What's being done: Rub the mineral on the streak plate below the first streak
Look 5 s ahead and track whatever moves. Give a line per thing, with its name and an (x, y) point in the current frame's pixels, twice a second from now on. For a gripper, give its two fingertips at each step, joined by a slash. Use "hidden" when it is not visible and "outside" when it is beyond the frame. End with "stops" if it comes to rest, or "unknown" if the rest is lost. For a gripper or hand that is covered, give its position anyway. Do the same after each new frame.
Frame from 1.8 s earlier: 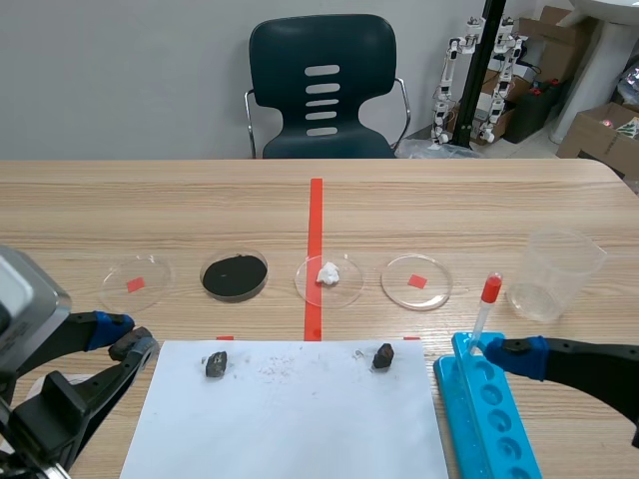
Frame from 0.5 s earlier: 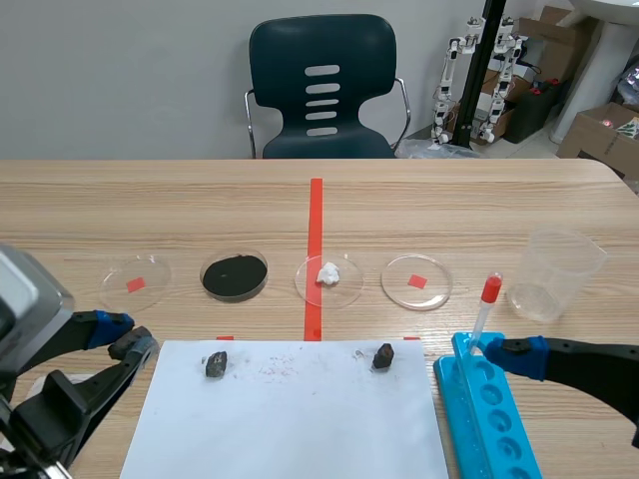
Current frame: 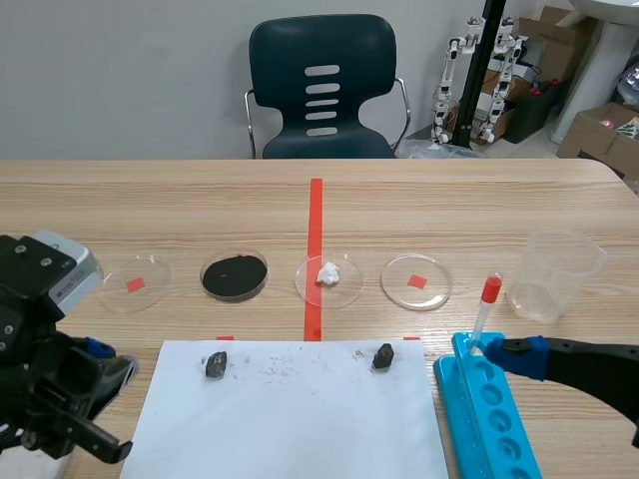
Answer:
dark brown rounded mineral: (112, 366) (27, 432) (22, 432) (17, 432) (18, 439) (21, 447) (22, 448) (28, 448) (42, 447) (57, 445) (57, 444)
robot's left gripper: (114, 357)/(125, 363) (27, 413)/(40, 415) (41, 416)/(53, 416) (24, 411)/(35, 412) (11, 429)/(23, 429) (20, 432)/(32, 432) (16, 433)/(28, 434) (32, 431)/(43, 431) (51, 433)/(62, 433) (39, 436)/(51, 436) outside

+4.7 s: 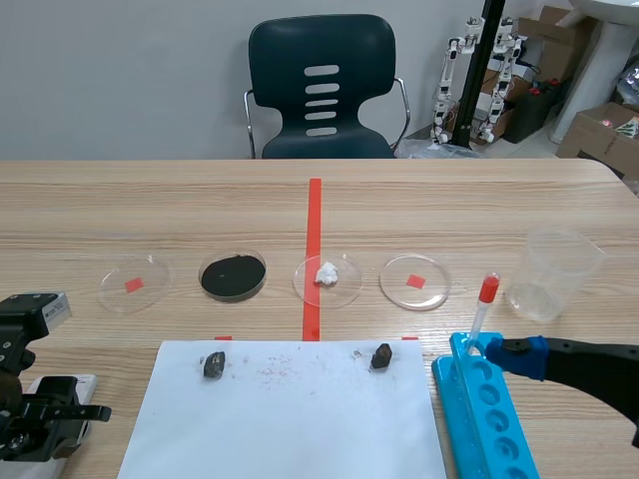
dark brown rounded mineral: (63, 444) (52, 443) (42, 442) (44, 445) (20, 449) (3, 451) (3, 452) (3, 452) (65, 453) stops
robot's left gripper: (39, 434)/(51, 434) outside (48, 421)/(59, 421) outside/(6, 434) (31, 430)/(42, 430) (16, 430)/(28, 431) (41, 433)/(52, 433) outside/(7, 435) (65, 432)/(76, 432) (46, 438)/(58, 438) (36, 439)/(48, 439)

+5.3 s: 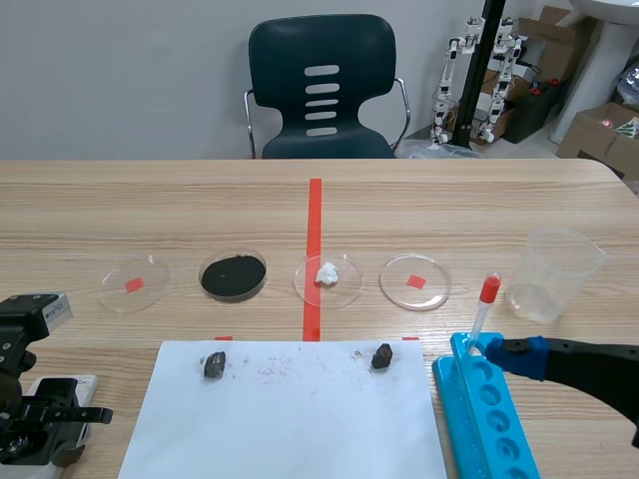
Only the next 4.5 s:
dark brown rounded mineral: (67, 453) (85, 458) (103, 464) (111, 466) stops
robot's left gripper: (51, 436)/(62, 436) (22, 427)/(27, 427) (12, 427)/(17, 427) (17, 413)/(22, 414) (37, 333)/(41, 334) (110, 284)/(114, 286) (131, 364)/(136, 368) (132, 357)/(137, 361) (134, 344)/(138, 348) (134, 338)/(139, 342)

